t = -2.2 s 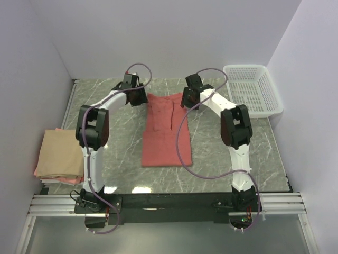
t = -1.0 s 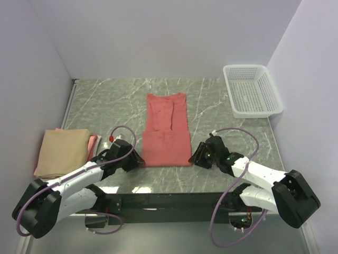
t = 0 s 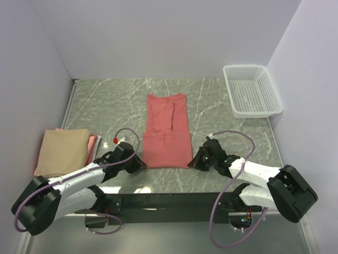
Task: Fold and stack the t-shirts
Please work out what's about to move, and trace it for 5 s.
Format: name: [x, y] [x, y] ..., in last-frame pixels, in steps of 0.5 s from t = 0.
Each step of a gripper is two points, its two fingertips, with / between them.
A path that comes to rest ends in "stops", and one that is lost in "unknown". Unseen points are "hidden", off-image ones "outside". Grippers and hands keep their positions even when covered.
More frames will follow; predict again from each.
red t-shirt: [167, 133] [170, 137] [171, 127] [170, 122] [169, 116] stops
robot's left gripper: [145, 165]/[145, 165] [148, 164]/[148, 164] [151, 144]/[151, 144] [152, 111]/[152, 111] [149, 99]/[154, 93] [153, 100]/[153, 100] [163, 125]/[163, 125] [161, 126]/[161, 126] [161, 127]/[161, 127] [158, 125]/[161, 122] [140, 106]/[148, 100]
robot's right gripper: [189, 165]/[189, 165] [194, 168]/[194, 168] [194, 146]/[194, 146] [190, 113]/[190, 113] [186, 98]/[193, 102] [184, 102]/[189, 105] [170, 121]/[171, 122] [177, 119]/[178, 120] [181, 101]/[182, 101] [183, 90]/[183, 91] [185, 87]/[188, 91]

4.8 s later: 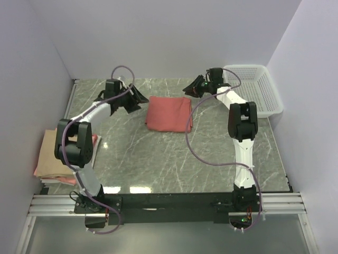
red t-shirt: [169, 114] [169, 114] [170, 114] [162, 112] [134, 111] [97, 112] [81, 113] [65, 114] [52, 120] [55, 138] [61, 150]
robot's left gripper: [141, 108]/[149, 102] [142, 116]/[150, 110] [150, 117]/[157, 112] [154, 115]/[154, 115] [116, 114]/[116, 114] [86, 111]/[86, 111] [74, 106]/[74, 106] [61, 103]/[61, 103] [48, 103]/[48, 103] [55, 139]/[57, 135] [52, 149]/[58, 127]
robot's right gripper: [183, 91]/[185, 93] [188, 89]/[191, 92] [187, 96]/[190, 100] [184, 99]/[188, 102] [180, 112]/[185, 114] [175, 121]/[180, 123] [174, 123]/[178, 124] [171, 121]/[176, 122] [169, 121]/[174, 122] [162, 124]/[167, 125] [157, 128]/[163, 129]

